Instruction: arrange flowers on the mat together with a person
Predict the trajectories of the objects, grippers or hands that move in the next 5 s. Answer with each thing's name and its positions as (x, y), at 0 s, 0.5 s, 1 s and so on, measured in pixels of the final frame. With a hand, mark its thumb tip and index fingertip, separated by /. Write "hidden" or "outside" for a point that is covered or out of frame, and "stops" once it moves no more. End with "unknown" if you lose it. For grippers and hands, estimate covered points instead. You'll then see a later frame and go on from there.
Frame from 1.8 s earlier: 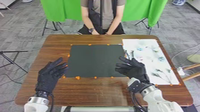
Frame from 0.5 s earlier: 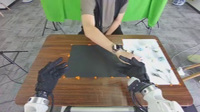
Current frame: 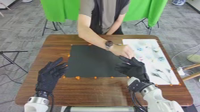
bright green leafy sprig: hidden (81, 64) (80, 68) stops
left black-gloved robot hand: (50, 63)/(62, 58) (51, 63)/(62, 58) (51, 63)/(62, 58) (51, 63)/(62, 58) (49, 62)/(61, 58) (49, 61)/(61, 57) (49, 61)/(61, 56) (48, 60)/(61, 56) (48, 59)/(60, 55) stops
right black-gloved robot hand: (133, 58)/(120, 57) (133, 58)/(120, 58) (133, 58)/(120, 58) (134, 58)/(120, 57) (142, 58)/(128, 55) (154, 62)/(142, 61) (165, 66)/(155, 67) (173, 71)/(166, 73) (169, 77)/(164, 78) (167, 78)/(164, 78) (167, 76)/(164, 75)
human hand with wristwatch on the left: (130, 57)/(133, 57) (82, 59)/(84, 60) (79, 65)/(82, 66) (81, 34)/(79, 38) outside outside outside outside outside outside outside

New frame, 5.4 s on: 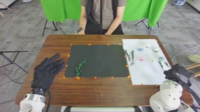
branching sprig with buds: (166, 68) (139, 57) (112, 53) (102, 61) (97, 66) (93, 67) stops
left black-gloved robot hand: (46, 58)/(59, 54) (44, 58)/(57, 54) (44, 58)/(57, 53) (45, 57)/(58, 52) (47, 54)/(60, 50) (48, 54)/(61, 49) (49, 54)/(62, 50) (46, 53)/(59, 49) (42, 47)/(55, 42) (41, 51)/(54, 45) (42, 58)/(54, 51)
right black-gloved robot hand: (167, 74)/(164, 73) (142, 61)/(139, 60) (117, 57)/(113, 56) (108, 65)/(105, 64) (103, 70)/(101, 68) (99, 71)/(96, 69) (97, 71)/(93, 69) (101, 62)/(94, 63) (116, 48)/(108, 49) (131, 47)/(121, 48) (137, 52)/(126, 53)
human hand with wristwatch on the left: outside outside outside (89, 32)/(89, 34) (95, 23)/(96, 25) outside outside outside outside outside (101, 32)/(101, 35)

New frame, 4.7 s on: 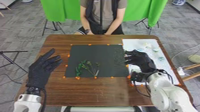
dark green forked sprig: (129, 57) (129, 57) (129, 57) (118, 63) (112, 66) stops
left black-gloved robot hand: (41, 56)/(54, 49) (42, 59)/(55, 52) (44, 60)/(57, 53) (45, 60)/(58, 53) (45, 59)/(58, 53) (45, 59)/(58, 52) (45, 59)/(58, 52) (45, 58)/(58, 52) stops
right black-gloved robot hand: (136, 51)/(125, 53) (138, 53)/(127, 53) (142, 53)/(131, 51) (142, 52)/(131, 51) (142, 52)/(130, 51) (142, 51)/(131, 50) (144, 51)/(133, 49) (149, 50)/(142, 47) (145, 56)/(139, 55) (141, 60)/(137, 62) (140, 60)/(136, 61)
human hand with wristwatch on the left: outside (101, 32)/(101, 35) (129, 58)/(131, 59) (115, 62)/(117, 64) (110, 67)/(111, 69) (110, 63)/(112, 65) (91, 20)/(90, 23) outside outside outside outside

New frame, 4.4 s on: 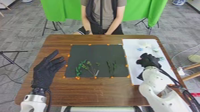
left black-gloved robot hand: (45, 58)/(58, 51) (45, 57)/(58, 50) (45, 57)/(58, 50) (45, 56)/(58, 49) (43, 53)/(57, 45) (41, 51)/(56, 41) (40, 50)/(56, 40) (41, 51)/(56, 42) (40, 54)/(55, 44) (40, 56)/(54, 48) (42, 58)/(54, 51)
right black-gloved robot hand: (142, 60)/(137, 62) (141, 60)/(136, 61) (139, 60)/(135, 60) (138, 60)/(135, 59) (113, 62)/(109, 62) (87, 65)/(83, 65) (72, 67)/(68, 66) (74, 66)/(69, 64) (81, 55)/(73, 57) (104, 45)/(93, 46) (127, 49)/(114, 45)

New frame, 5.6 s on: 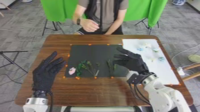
small cream flower: (152, 59) (152, 59) (122, 58) (93, 57) (81, 56) stops
right black-gloved robot hand: (130, 53)/(117, 48) (131, 54)/(118, 49) (131, 54)/(118, 49) (131, 53)/(118, 49) (131, 53)/(118, 49) (131, 52)/(119, 49) (146, 51)/(136, 48) (163, 51)/(156, 51) (164, 59)/(161, 58) (162, 60)/(158, 59) (160, 60)/(156, 59)
human hand with wristwatch on the left: (98, 25)/(98, 28) (148, 54)/(150, 59) (121, 53)/(121, 57) (93, 51)/(93, 55) (90, 36)/(90, 40) outside outside outside outside outside outside

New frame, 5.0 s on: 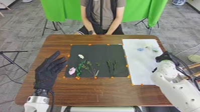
pale teal flower: hidden hidden hidden (112, 51) (89, 59) (86, 61) (86, 62) (86, 63) hidden hidden (85, 63)
left black-gloved robot hand: (46, 59)/(59, 52) (46, 58)/(60, 51) (46, 57)/(60, 50) (45, 54)/(61, 46) (46, 52)/(62, 44) (47, 52)/(64, 44) (48, 52)/(65, 44) (49, 52)/(64, 44) (49, 53)/(64, 45) (48, 54)/(63, 46) (47, 55)/(61, 47)
right black-gloved robot hand: (160, 60)/(156, 59) (158, 60)/(154, 59) (145, 56)/(142, 55) (114, 51)/(111, 49) (91, 59)/(88, 57) (88, 61)/(84, 58) (87, 62)/(83, 60) (88, 62)/(83, 60) (89, 60)/(83, 59) (92, 55)/(85, 55) (95, 49)/(88, 51)

